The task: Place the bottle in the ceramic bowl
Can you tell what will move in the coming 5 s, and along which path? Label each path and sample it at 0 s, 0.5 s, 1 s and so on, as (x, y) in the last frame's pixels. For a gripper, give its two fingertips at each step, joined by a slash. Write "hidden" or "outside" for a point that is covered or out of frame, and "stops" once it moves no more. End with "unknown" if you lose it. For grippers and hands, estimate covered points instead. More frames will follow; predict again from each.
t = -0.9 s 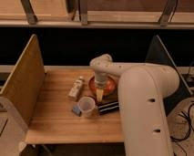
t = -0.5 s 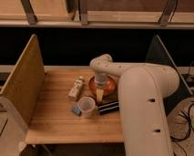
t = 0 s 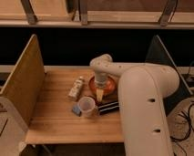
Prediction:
robot's right gripper: (98, 101)/(99, 88) (98, 101)/(99, 88) (98, 101)/(99, 88) (97, 97)/(98, 83) (90, 86)/(95, 72) (91, 85)/(102, 74) (85, 84)/(95, 73) (76, 85)/(88, 74) (77, 85)/(88, 75) (76, 88)/(90, 82) (72, 90)/(85, 82)

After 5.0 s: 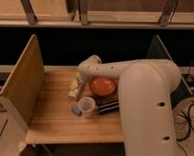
small white bottle: (76, 89) (76, 89) (76, 89) (76, 89) (76, 89) (77, 88) (74, 87) (81, 77) (98, 69) (102, 76) (102, 76)
robot's right gripper: (72, 90)/(85, 82) (69, 91)/(83, 82) (69, 91)/(82, 82) (65, 94)/(78, 85) (69, 92)/(82, 84) (68, 94)/(82, 86) (71, 91)/(76, 88) (81, 80)/(82, 80) (98, 73)/(99, 72) (101, 79)/(102, 79) (97, 81)/(106, 77)

